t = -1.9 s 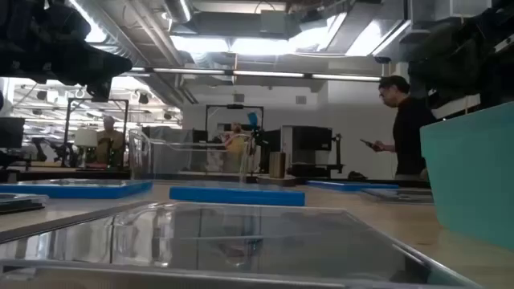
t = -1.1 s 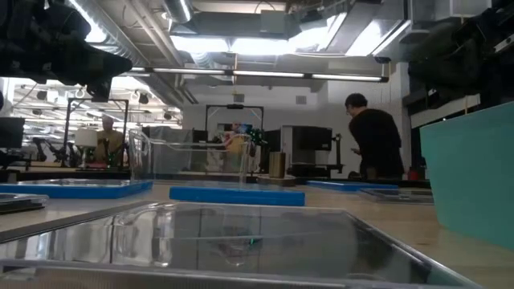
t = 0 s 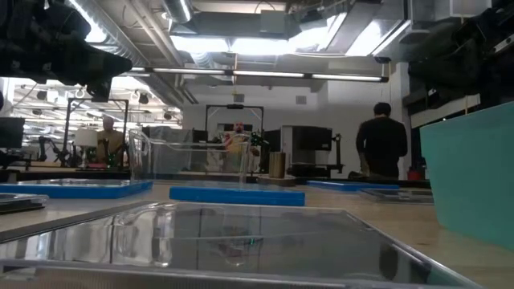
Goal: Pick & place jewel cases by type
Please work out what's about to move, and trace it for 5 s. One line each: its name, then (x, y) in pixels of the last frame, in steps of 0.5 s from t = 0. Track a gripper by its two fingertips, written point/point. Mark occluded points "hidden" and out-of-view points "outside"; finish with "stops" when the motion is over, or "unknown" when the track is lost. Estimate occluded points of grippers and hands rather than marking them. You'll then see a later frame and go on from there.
robot's left gripper: (132, 68)/(132, 68) (134, 69)/(134, 69) (141, 73)/(141, 73) (141, 39)/(141, 39) outside outside (177, 43)/(177, 42) (161, 99)/(162, 98) (160, 124)/(165, 115) (171, 158)/(184, 139) (174, 194)/(194, 171)
robot's right gripper: (411, 70)/(409, 72) (410, 70)/(409, 71) (411, 58)/(409, 59) (403, 14)/(402, 15) outside (331, 13)/(331, 15) (324, 97)/(324, 97) (313, 150)/(313, 150) (312, 179)/(312, 179) (309, 191)/(309, 191) (307, 190)/(307, 190)

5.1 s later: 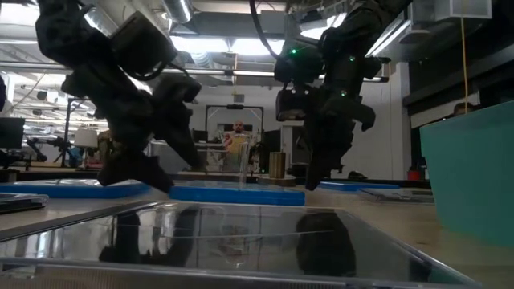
blue plastic disc case: (237, 193) (244, 193) (241, 193) (247, 182) (258, 164) (268, 146) (260, 145) (244, 155) (246, 160) (246, 160) (249, 144)
robot's left gripper: (178, 195)/(199, 172) (191, 191)/(212, 169) (195, 189)/(215, 167) (205, 181)/(225, 161) (232, 128)/(246, 101) (232, 132)/(245, 110) (239, 122)/(252, 98) (226, 141)/(241, 119) (217, 149)/(226, 136) (222, 143)/(225, 140) (228, 118)/(230, 114)
robot's right gripper: (307, 189)/(307, 189) (302, 194)/(302, 194) (296, 199)/(296, 199) (295, 198)/(295, 198) (289, 196)/(289, 197) (289, 196)/(289, 196) (289, 195)/(289, 195) (289, 195)/(289, 195) (289, 195)/(289, 195) (293, 195)/(293, 195) (304, 145)/(304, 145)

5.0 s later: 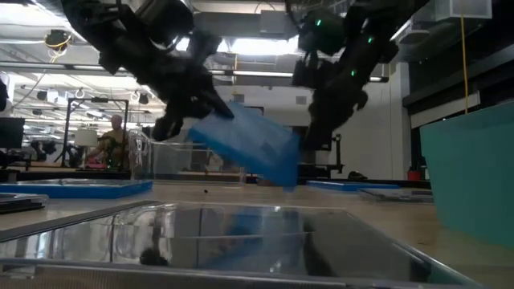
blue plastic disc case: (249, 144) (247, 47) hidden hidden (217, 12) (216, 11) (219, 5) (218, 2) hidden hidden hidden
robot's left gripper: (228, 118)/(230, 114) (220, 38)/(221, 34) outside (193, 1)/outside (195, 17)/(195, 14) outside outside outside outside outside outside
robot's right gripper: (304, 145)/(304, 145) (323, 64)/(323, 64) (351, 17)/(351, 17) (350, 11)/(350, 11) (349, 8)/(349, 8) (349, 8)/(349, 8) (349, 8)/(349, 8) (349, 8)/(349, 8) (350, 11)/(349, 11) stops

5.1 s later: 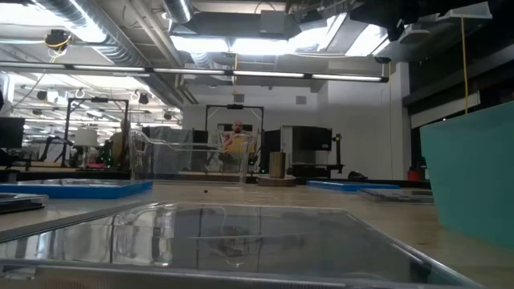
blue plastic disc case: hidden hidden (230, 0) hidden hidden hidden (233, 0) (224, 0) (223, 5) (230, 14) (234, 15)
robot's left gripper: outside outside outside outside outside outside outside outside (203, 4)/(204, 0) (216, 9)/(216, 5) (219, 5)/(219, 1)
robot's right gripper: (350, 14)/(350, 15) (350, 14)/(350, 15) (350, 14)/(350, 15) (351, 10)/(351, 10) (353, 17)/(353, 17) (353, 14)/(353, 14) (338, 5)/(337, 12) outside/(305, 6) outside/(290, 4) outside/(289, 12) outside/(273, 7)

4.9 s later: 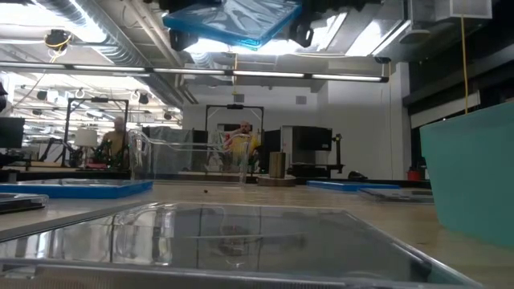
blue plastic disc case: (234, 16) (234, 11) (236, 4) (239, 0) (247, 2) (251, 10) (292, 35) (360, 18) (401, 10) (450, 7) hidden
robot's left gripper: (218, 10)/(218, 5) (219, 5)/(219, 1) (224, 3)/outside outside (237, 1)/outside outside outside outside outside outside outside
robot's right gripper: outside/(277, 5) outside/(267, 5) outside/(266, 3) outside outside outside/(270, 4) (307, 13)/(307, 19) outside outside outside outside

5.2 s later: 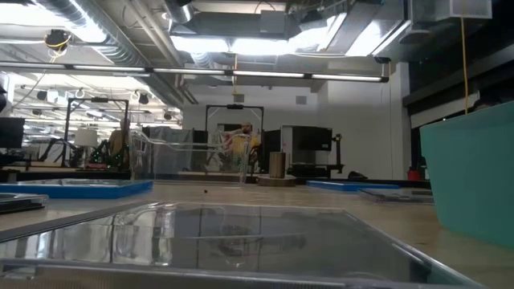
blue plastic disc case: hidden (328, 0) hidden hidden hidden hidden hidden hidden hidden hidden (260, 0)

